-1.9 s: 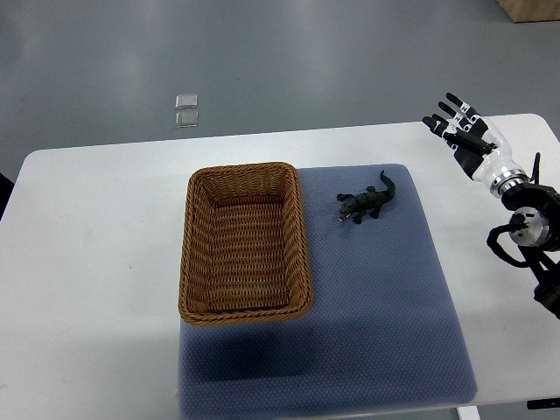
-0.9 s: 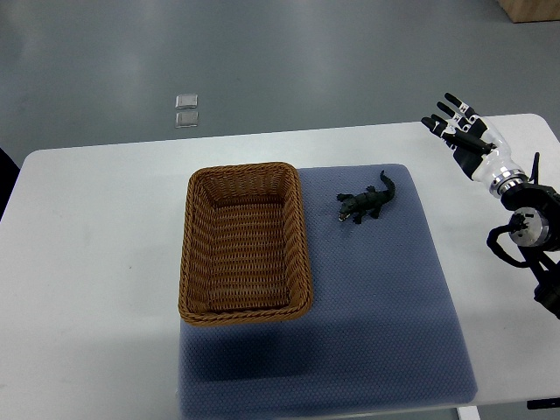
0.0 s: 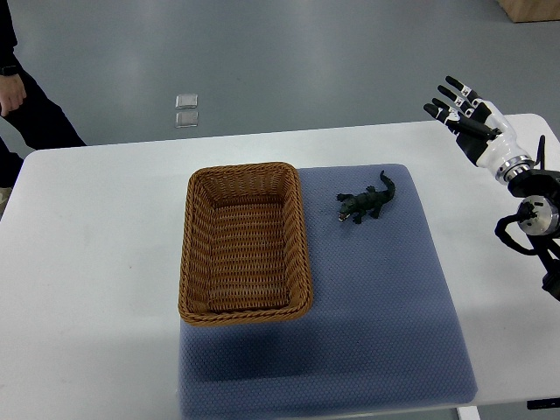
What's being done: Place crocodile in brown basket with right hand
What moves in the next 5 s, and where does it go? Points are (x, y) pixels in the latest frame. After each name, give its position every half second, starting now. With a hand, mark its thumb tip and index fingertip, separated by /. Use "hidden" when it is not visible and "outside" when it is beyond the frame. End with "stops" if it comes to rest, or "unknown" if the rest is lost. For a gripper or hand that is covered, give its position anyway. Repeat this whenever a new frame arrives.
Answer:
right white and black robot hand: (447, 123)/(425, 107) (452, 116)/(429, 102) (412, 156)/(382, 111) (399, 193)/(352, 148) (389, 210)/(337, 174) (385, 221)/(331, 190) (389, 223)/(335, 193) (389, 220)/(337, 189) (386, 218)/(340, 192) (385, 218)/(341, 194) (386, 220)/(342, 196)

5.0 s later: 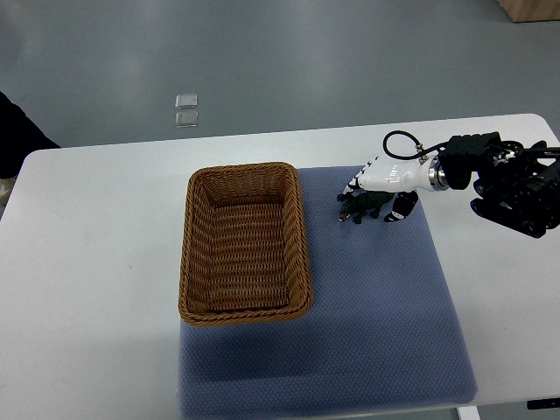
dark green toy crocodile: (367, 200) (368, 203) (368, 201) (365, 186) (318, 173) (272, 182) (252, 218) (244, 252) stops
right white and black robot hand: (386, 220)/(342, 196) (384, 218)/(345, 198) (383, 216)/(347, 196) (379, 203)/(345, 180) (333, 189)/(299, 166) (291, 196)/(251, 175) (279, 222)/(227, 200) (279, 232)/(214, 202) (298, 170)/(264, 106) (346, 120)/(362, 94) (401, 128)/(385, 113)

